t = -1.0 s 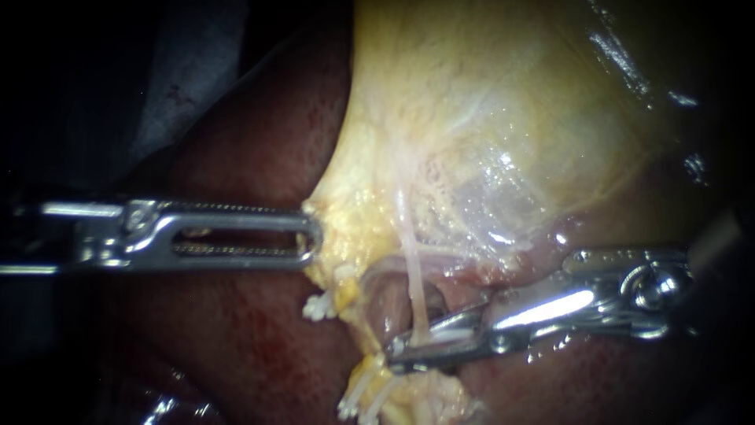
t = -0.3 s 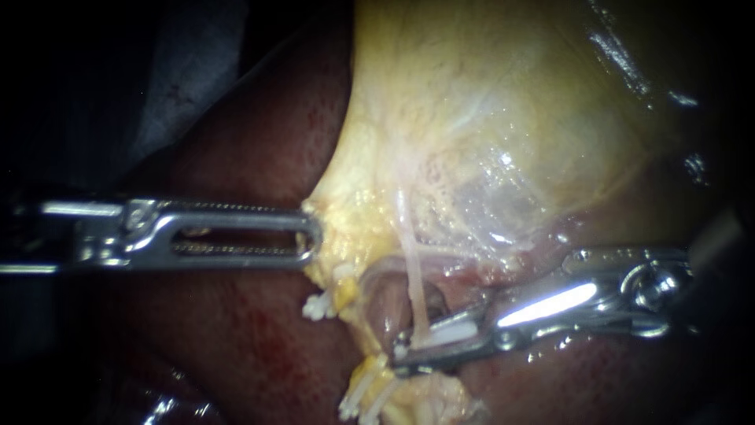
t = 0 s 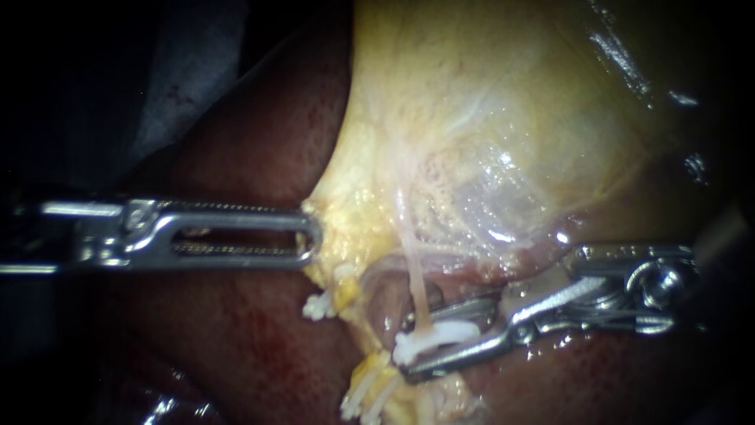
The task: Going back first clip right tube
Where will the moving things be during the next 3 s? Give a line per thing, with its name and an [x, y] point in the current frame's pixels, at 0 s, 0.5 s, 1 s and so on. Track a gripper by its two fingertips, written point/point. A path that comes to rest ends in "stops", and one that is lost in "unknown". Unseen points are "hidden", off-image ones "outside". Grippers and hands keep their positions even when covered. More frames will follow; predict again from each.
white surgical clip: [435, 339] [434, 341] [433, 342] [436, 342] [443, 341] [450, 340] [454, 340]
yellow gallbladder: [495, 128] [495, 128] [495, 128] [499, 127] [508, 126] [516, 126] [521, 125]
left gripper: [319, 240]/[314, 230] [318, 238]/[313, 229] [317, 237]/[313, 228] [327, 237]/[323, 228] [353, 238]/[348, 228] [378, 238]/[373, 229] [393, 238]/[388, 229]
right gripper: [405, 321]/[406, 375] [433, 293]/[433, 349] [486, 233]/[491, 293] [524, 187]/[536, 251] [516, 196]/[528, 262] [507, 206]/[520, 273] [503, 211]/[516, 280]

